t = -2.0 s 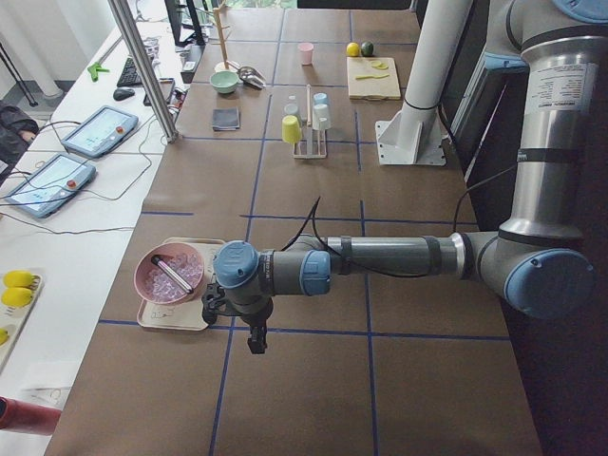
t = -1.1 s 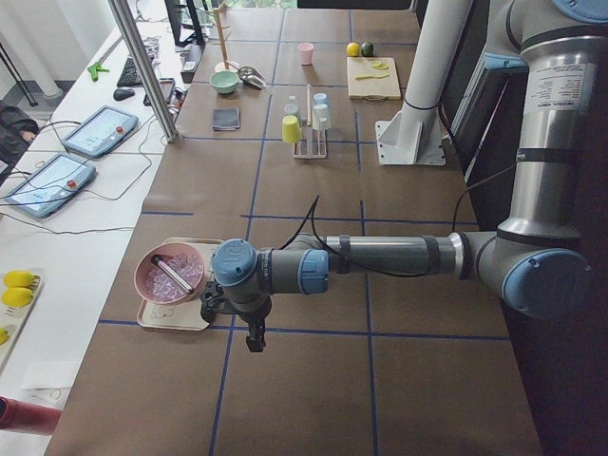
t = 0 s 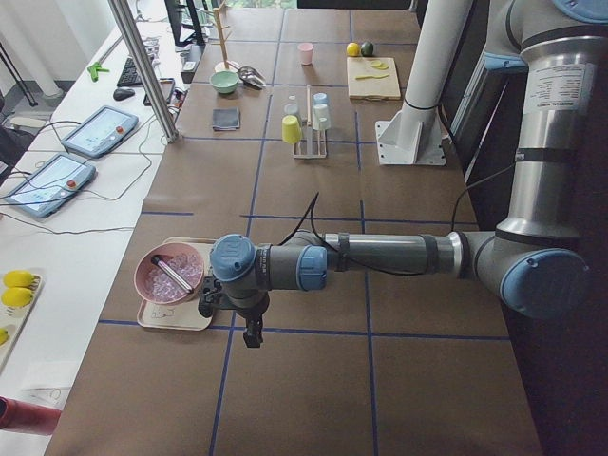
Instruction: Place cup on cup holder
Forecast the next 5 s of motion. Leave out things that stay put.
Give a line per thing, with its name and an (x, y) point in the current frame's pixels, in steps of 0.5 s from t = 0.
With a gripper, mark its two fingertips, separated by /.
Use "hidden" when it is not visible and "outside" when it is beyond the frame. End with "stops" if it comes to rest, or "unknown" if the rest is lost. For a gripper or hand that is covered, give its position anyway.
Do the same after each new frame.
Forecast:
robot's left gripper: (261, 342)/(264, 307) (260, 332)/(263, 298) (247, 290)/(253, 258) (244, 235)/(256, 212) (243, 229)/(260, 210) (247, 245)/(262, 225) (261, 246)/(273, 226) (273, 249)/(284, 229) (283, 262)/(294, 241) (288, 266)/(298, 245) (295, 263)/(303, 242)
robot's right gripper: outside (301, 2)/outside (295, 25)/(290, 15) (299, 47)/(290, 37) (303, 55)/(291, 46) (309, 54)/(296, 46) stops

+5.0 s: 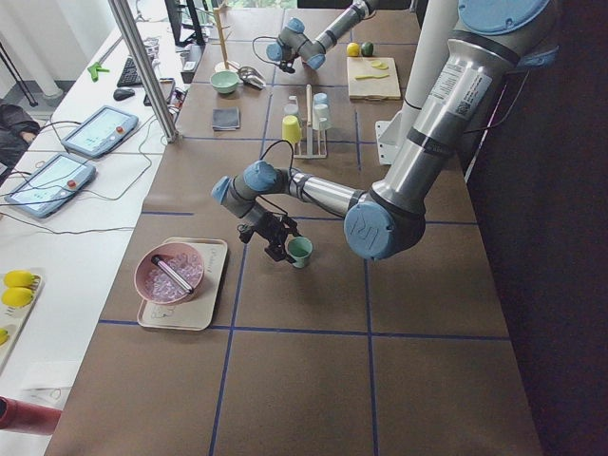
green cup: (300, 252) (303, 252) (305, 252) (305, 250) (296, 238) (287, 227) (274, 211) (261, 187) (251, 156) (248, 129) (270, 120)
pink cup: (306, 53) (302, 54) (299, 55) (294, 55) (288, 55) (281, 55) (276, 58) (276, 63) (282, 68) (286, 74) (287, 79)
robot's left gripper: (295, 263)/(303, 242) (301, 264)/(309, 244) (306, 266)/(313, 246) (308, 269)/(315, 248) (309, 266)/(315, 250) (296, 249)/(303, 233) (264, 218)/(278, 205) (240, 185)/(256, 175) (231, 154)/(248, 146) (234, 115)/(253, 114) (271, 92)/(289, 92)
robot's right gripper: (312, 52)/(298, 46) (313, 51)/(300, 46) (313, 52)/(303, 47) (302, 56)/(292, 52) (291, 63)/(280, 62) (287, 63)/(274, 64) (282, 64)/(268, 64) (285, 70)/(270, 69) (291, 74)/(276, 73) (295, 83)/(281, 82) (297, 90)/(283, 88)

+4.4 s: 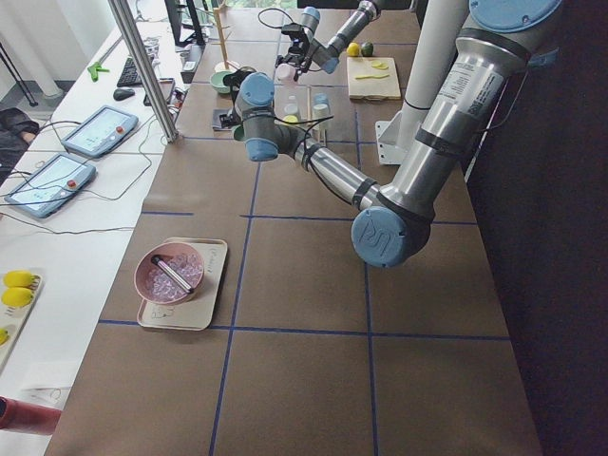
green cup: (243, 131) (265, 122) (287, 113) (309, 104) (314, 100) (316, 101) (318, 103) (319, 106) (318, 109) (320, 115) (322, 120)
pink cup: (286, 73) (287, 78) (288, 83) (290, 89) (290, 90) (292, 94) (293, 100) stops
robot's left gripper: (231, 123)/(250, 120) (265, 94)/(282, 94) (284, 99)/(302, 96) (300, 106)/(315, 101) (303, 102)/(319, 96) (307, 102)/(322, 97) (309, 107)/(324, 101) stops
robot's right gripper: (294, 81)/(280, 80) (297, 88)/(283, 87) (296, 93)/(282, 91) (298, 95)/(284, 93) (298, 95)/(284, 93) (298, 95)/(284, 92) (302, 92)/(283, 89) (302, 82)/(283, 83) (279, 30)/(266, 34) (282, 10)/(280, 11) (291, 14)/(293, 10)

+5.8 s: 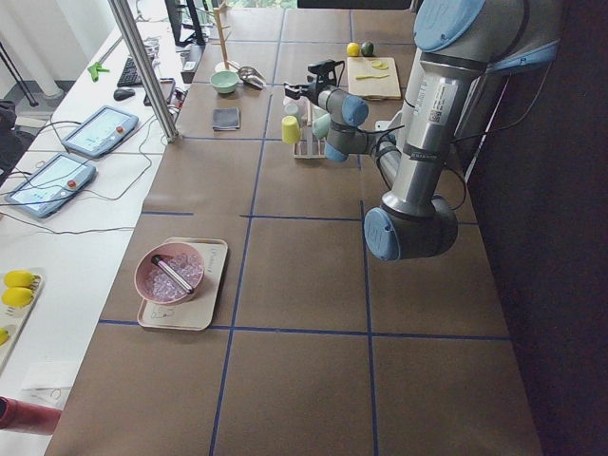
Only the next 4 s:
robot's left gripper: (288, 84)/(309, 78) (259, 113)/(281, 106) (234, 174)/(254, 160) (229, 238)/(242, 215) (242, 290)/(251, 262) (256, 324)/(264, 291) (261, 328)/(267, 294) (266, 328)/(271, 294) (266, 329)/(271, 295)

